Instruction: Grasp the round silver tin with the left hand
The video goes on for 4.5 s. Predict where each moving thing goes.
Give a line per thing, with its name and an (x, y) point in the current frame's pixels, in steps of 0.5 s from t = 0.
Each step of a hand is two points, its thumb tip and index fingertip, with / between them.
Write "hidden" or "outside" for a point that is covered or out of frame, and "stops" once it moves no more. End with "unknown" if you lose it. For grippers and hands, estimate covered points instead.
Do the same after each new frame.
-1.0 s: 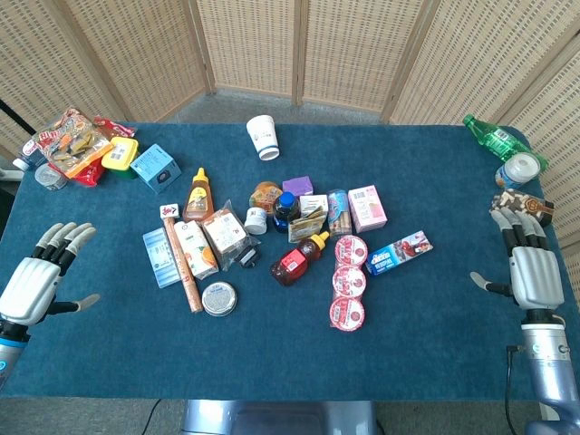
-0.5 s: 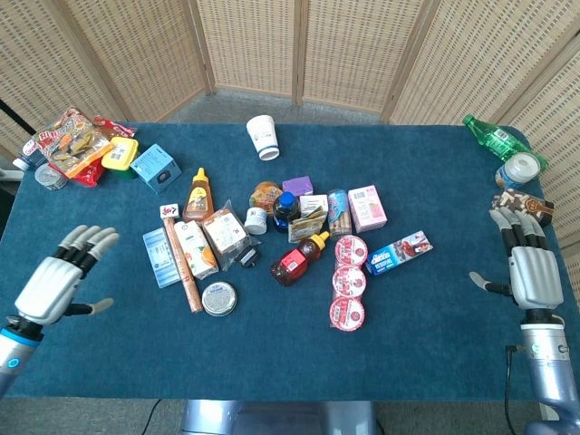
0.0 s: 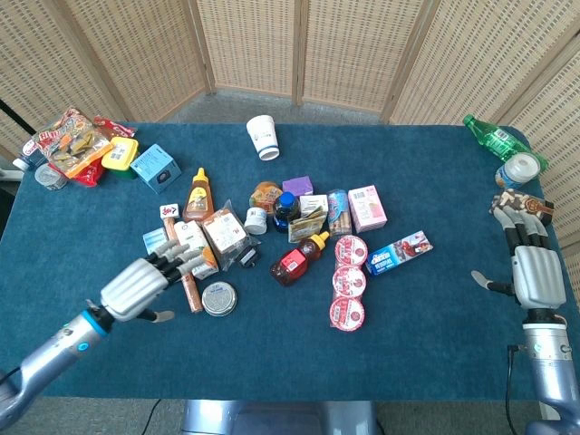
round silver tin: (218, 298) (218, 298) (218, 298) (218, 298) (218, 298) (218, 298) (218, 298) (220, 298) (228, 288) (233, 275)
left hand: (173, 314)/(204, 259) (199, 321)/(236, 271) (208, 322)/(246, 273) (206, 322)/(242, 273) (210, 320)/(248, 272) (212, 320)/(247, 280) (211, 317)/(237, 291) (212, 316)/(234, 290) (220, 307)/(241, 279) (224, 295)/(245, 266)

